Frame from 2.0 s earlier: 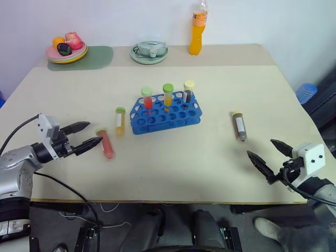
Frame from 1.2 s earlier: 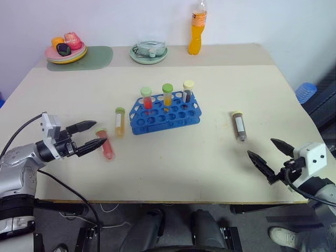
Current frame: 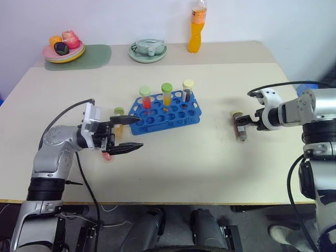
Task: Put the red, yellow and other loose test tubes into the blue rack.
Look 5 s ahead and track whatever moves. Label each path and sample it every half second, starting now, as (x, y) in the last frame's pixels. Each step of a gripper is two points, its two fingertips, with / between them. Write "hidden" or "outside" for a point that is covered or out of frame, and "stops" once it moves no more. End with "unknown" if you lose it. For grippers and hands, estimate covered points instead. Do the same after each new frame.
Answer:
dark liquid tube with cream cap: (240, 125) (242, 125) (232, 130) (192, 102) (186, 97) (184, 96) (180, 98) (176, 100) (178, 106) (179, 107) (184, 107)
yellow liquid tube with green cap: (119, 122) (114, 124) (115, 124) (116, 124) (114, 125) (111, 125) (109, 126) (107, 127) (107, 127) (108, 126) (111, 123)
red liquid tube with pale green cap: (104, 144) (100, 146) (101, 146) (102, 146) (100, 147) (97, 148) (96, 148) (93, 150) (93, 150) (93, 149) (96, 146)
left gripper: (142, 119)/(144, 144) (138, 127)/(142, 151) (136, 125)/(140, 149) (137, 121)/(143, 143) (132, 114)/(141, 133) (130, 113)/(140, 133) (129, 112)/(139, 132) (129, 112)/(139, 131) (127, 105)/(139, 121) (116, 95)/(126, 102) (111, 95)/(109, 100)
right gripper: (235, 122)/(245, 119) (233, 118)/(242, 115) (221, 128)/(229, 120) (184, 99)/(195, 91) (180, 90)/(192, 87) (177, 90)/(190, 87) (174, 92)/(186, 89) (170, 94)/(182, 91) (171, 95)/(191, 88) (184, 112)/(203, 96) (201, 130)/(215, 110)

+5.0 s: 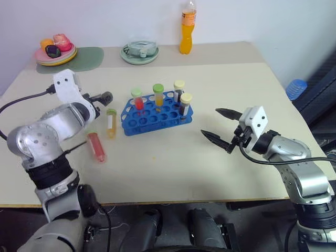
yellow liquid tube with green cap: (111, 123) (111, 123) (111, 123) (110, 123) (109, 119) (111, 98) (154, 96) (177, 103) (174, 103) stops
red liquid tube with pale green cap: (96, 146) (96, 146) (97, 146) (97, 146) (97, 146) (94, 146) (103, 143) (105, 143) (103, 144) (100, 145) (100, 145)
left gripper: (111, 95)/(109, 100) (114, 107)/(105, 110) (118, 117)/(102, 119) (116, 118)/(103, 120) (113, 113)/(106, 116) (108, 89)/(120, 93) (151, 87)/(163, 92) (176, 95)/(186, 102) (172, 96)/(184, 104) (169, 101)/(185, 116) (167, 96)/(183, 110)
right gripper: (201, 130)/(215, 110) (196, 135)/(207, 111) (191, 135)/(200, 108) (189, 131)/(200, 104) (189, 128)/(201, 102) (190, 128)/(202, 102) (199, 132)/(213, 108) (205, 134)/(220, 109) (206, 133)/(222, 109) stops

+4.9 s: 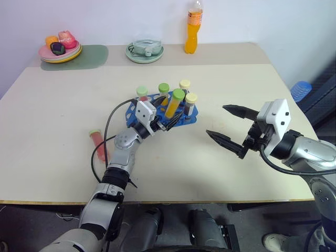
yellow liquid tube with green cap: (174, 104) (173, 103) (172, 102) (174, 100) (173, 102) (172, 103) (171, 105) (170, 110) (170, 112) (168, 112) (167, 112)
left gripper: (166, 96)/(184, 111) (168, 96)/(181, 107) (169, 96)/(179, 102) (171, 93)/(181, 98) (170, 96)/(179, 102) (169, 96)/(179, 102) (168, 98)/(177, 104) (166, 104)/(178, 110) (160, 104)/(176, 117) (130, 103)/(137, 111) (100, 101)/(99, 106)
right gripper: (206, 130)/(222, 107) (206, 130)/(222, 106) (205, 129)/(222, 106) (204, 130)/(221, 107) (204, 130)/(221, 107) (206, 133)/(223, 110) (216, 143)/(233, 124) (218, 144)/(236, 125) (214, 141)/(232, 121) (204, 141)/(220, 122) (194, 141)/(207, 123)

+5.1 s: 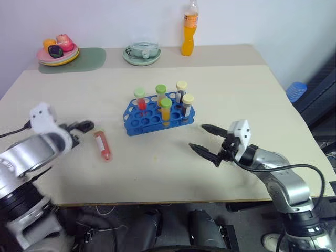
red liquid tube with pale green cap: (103, 145) (104, 145) (104, 145) (101, 147) (80, 131) (94, 109) (122, 110) (150, 110) (146, 110) (144, 111) (143, 108)
left gripper: (92, 123)/(90, 128) (104, 126)/(97, 129) (110, 129)/(96, 136) (105, 138)/(94, 143) (84, 123)/(85, 130) (94, 102)/(103, 105) (120, 103)/(130, 106) (145, 103)/(158, 108) (140, 105)/(153, 108) (138, 106)/(151, 109) (136, 102)/(150, 105)
right gripper: (189, 144)/(201, 125) (183, 145)/(194, 126) (184, 145)/(195, 127) (184, 145)/(196, 127) (183, 141)/(195, 122) (190, 138)/(204, 120) (204, 138)/(220, 121) (218, 139)/(236, 122) stops

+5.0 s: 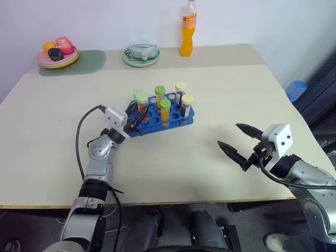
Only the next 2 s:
red liquid tube with pale green cap: (143, 108) (145, 114) (144, 118) stops
left gripper: (136, 102)/(150, 105) (140, 110)/(152, 113) (139, 115)/(158, 121) (130, 111)/(152, 125) (120, 115)/(141, 128)
right gripper: (217, 141)/(236, 124) (217, 141)/(236, 124) (217, 143)/(236, 127) (215, 146)/(233, 129) (212, 148)/(228, 130)

